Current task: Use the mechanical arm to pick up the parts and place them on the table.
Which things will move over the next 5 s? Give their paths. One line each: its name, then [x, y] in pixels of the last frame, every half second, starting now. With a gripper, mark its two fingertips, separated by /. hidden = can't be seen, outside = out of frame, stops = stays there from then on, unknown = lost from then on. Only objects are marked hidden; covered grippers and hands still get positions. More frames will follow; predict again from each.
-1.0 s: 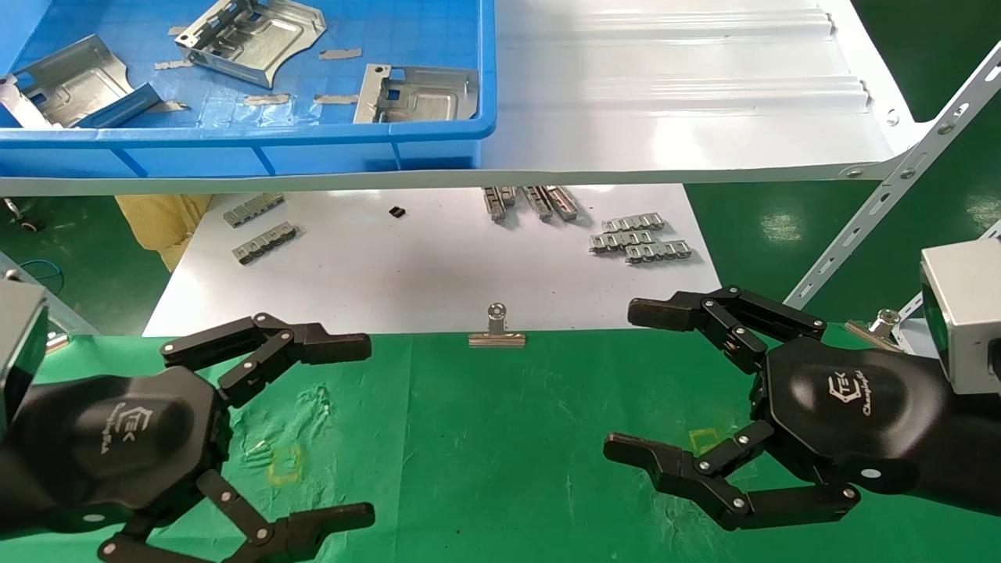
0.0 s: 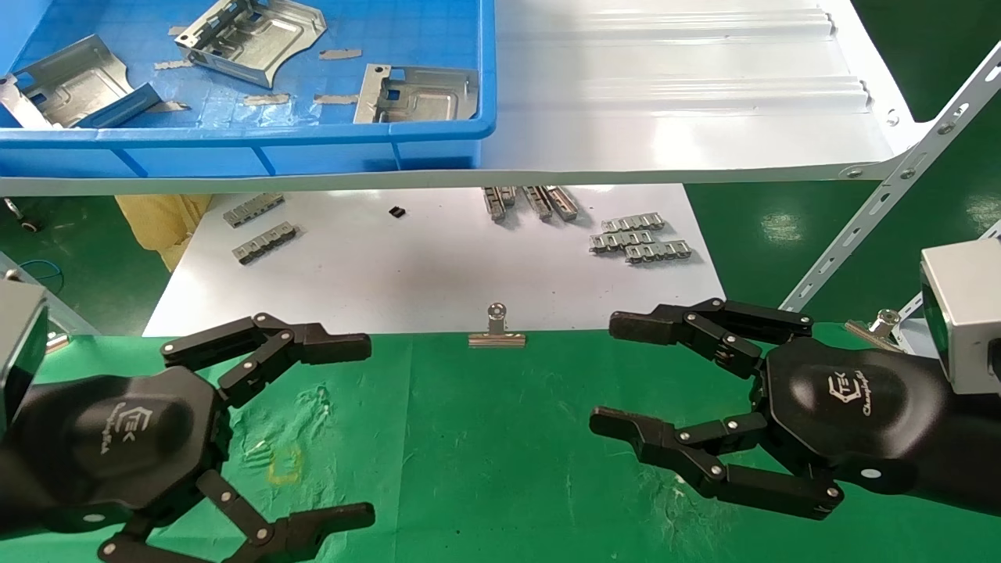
silver stamped metal bracket: [253, 38] [253, 38] [253, 38] [253, 38] [253, 38] [260, 39] [258, 0] [347, 133] [302, 375] [286, 442] [286, 453]
robot's left gripper: [352, 495]/[350, 357] [341, 203]/[311, 112] [301, 20]/outside [246, 24]/outside [242, 28]/[199, 6] [228, 8]/outside outside [309, 69]/[304, 54] [307, 329]/[307, 317] [294, 413]/[295, 402] [290, 417]/[291, 405]
robot's right gripper: [602, 417]/[617, 316] [594, 384]/[601, 339] [594, 365]/[596, 355] [594, 366]/[596, 354] [594, 386]/[602, 337] [603, 419]/[618, 315] [612, 437]/[629, 305] stops

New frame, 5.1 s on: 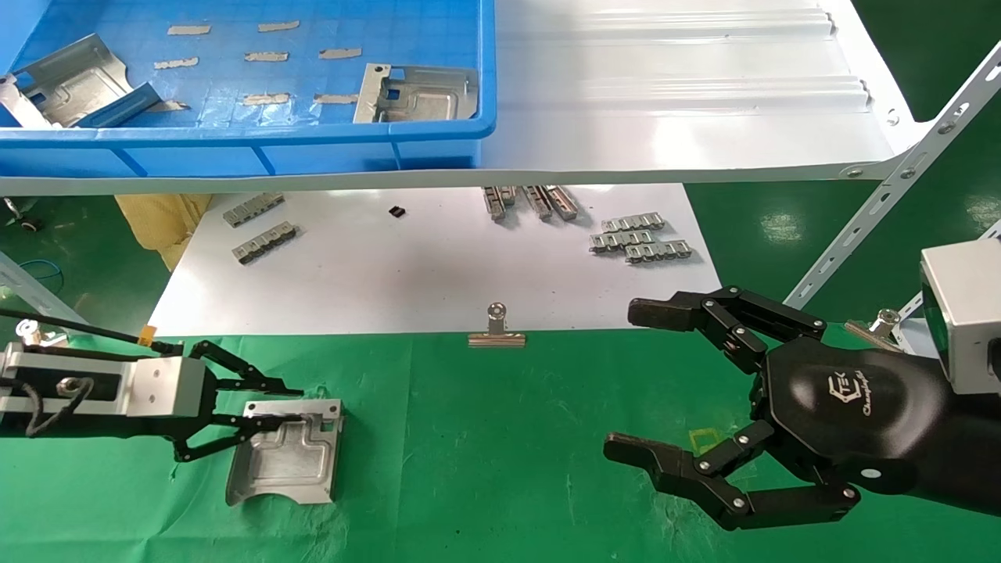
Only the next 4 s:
robot's left gripper: [292, 413]/[293, 399] [302, 377]/[297, 343] [309, 389]/[300, 326] [332, 395]/[319, 316] [347, 409]/[334, 318] [353, 451]/[345, 338] [354, 521]/[354, 376] [353, 517]/[353, 374] [354, 513]/[353, 372]

